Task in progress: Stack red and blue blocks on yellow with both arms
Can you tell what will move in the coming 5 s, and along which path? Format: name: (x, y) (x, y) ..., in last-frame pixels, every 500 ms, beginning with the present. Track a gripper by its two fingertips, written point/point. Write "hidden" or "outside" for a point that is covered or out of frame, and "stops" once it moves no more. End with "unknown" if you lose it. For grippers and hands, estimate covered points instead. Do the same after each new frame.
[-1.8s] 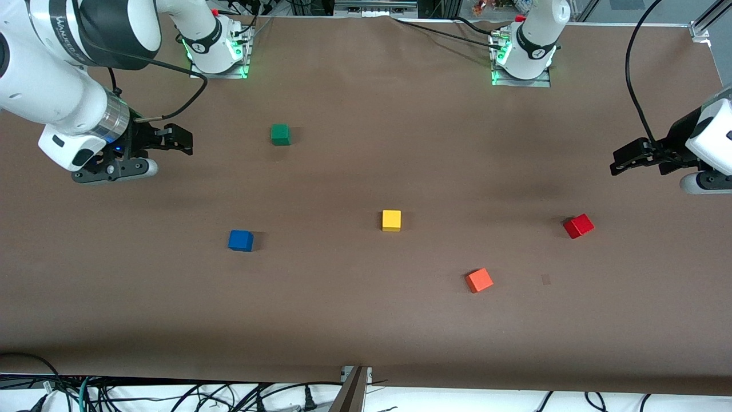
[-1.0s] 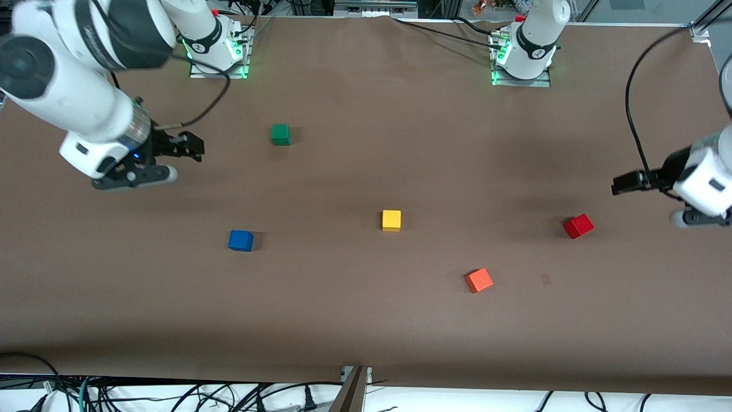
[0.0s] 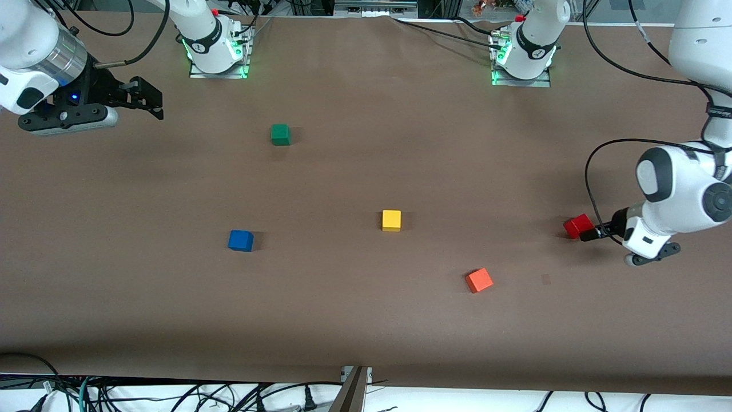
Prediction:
red block: (579, 225) (576, 227) (572, 229) (492, 223) (429, 218) (400, 215) (392, 215) hidden (391, 215) stops
robot's left gripper: (581, 236)/(609, 227) (571, 229)/(595, 218) (567, 230)/(581, 224) (501, 229)/(520, 225) (405, 211)/(424, 211) (385, 211)/(404, 211) (382, 212)/(400, 212) (389, 223)/(423, 221) (490, 250)/(531, 244) (581, 227)/(626, 219) (584, 181)/(630, 176)
robot's right gripper: (115, 123)/(160, 117) (110, 125)/(155, 119) (110, 131)/(156, 125) (110, 131)/(156, 126) (110, 132)/(156, 126) (108, 134)/(154, 129) (106, 141)/(151, 137) (111, 147)/(155, 143) (151, 187)/(190, 183) (201, 224)/(233, 222) (221, 237)/(248, 237)

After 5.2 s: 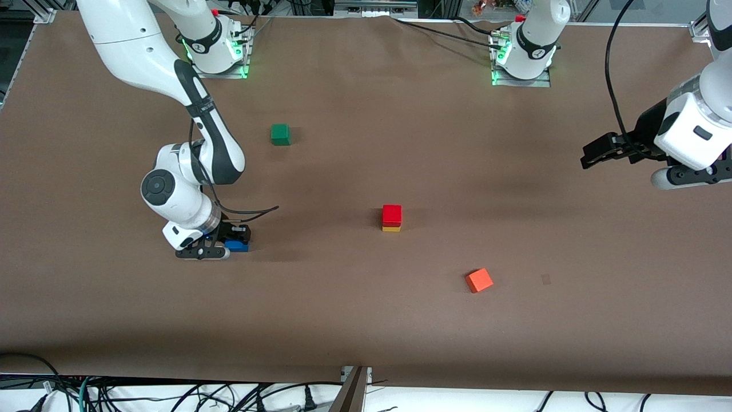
blue block: (237, 240) (263, 228) (337, 204) (380, 201) (391, 206) stops
robot's right gripper: (225, 241)/(245, 241) (249, 230)/(268, 229) (330, 197)/(350, 199) (372, 203)/(392, 205) (379, 206)/(399, 206) (382, 208)/(402, 208) (383, 208)/(402, 208) (378, 208)/(408, 208) (369, 206)/(403, 207) (312, 196)/(351, 201) (223, 183)/(264, 188)

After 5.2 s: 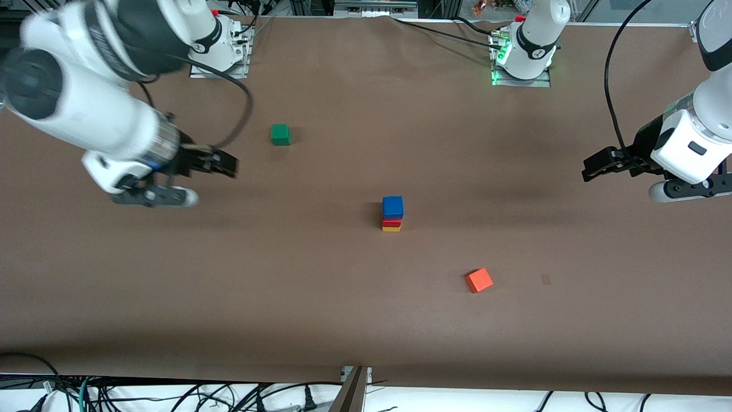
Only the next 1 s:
robot's right gripper: (192, 173)/(233, 174) (145, 137)/(191, 136) (116, 116)/(162, 113)

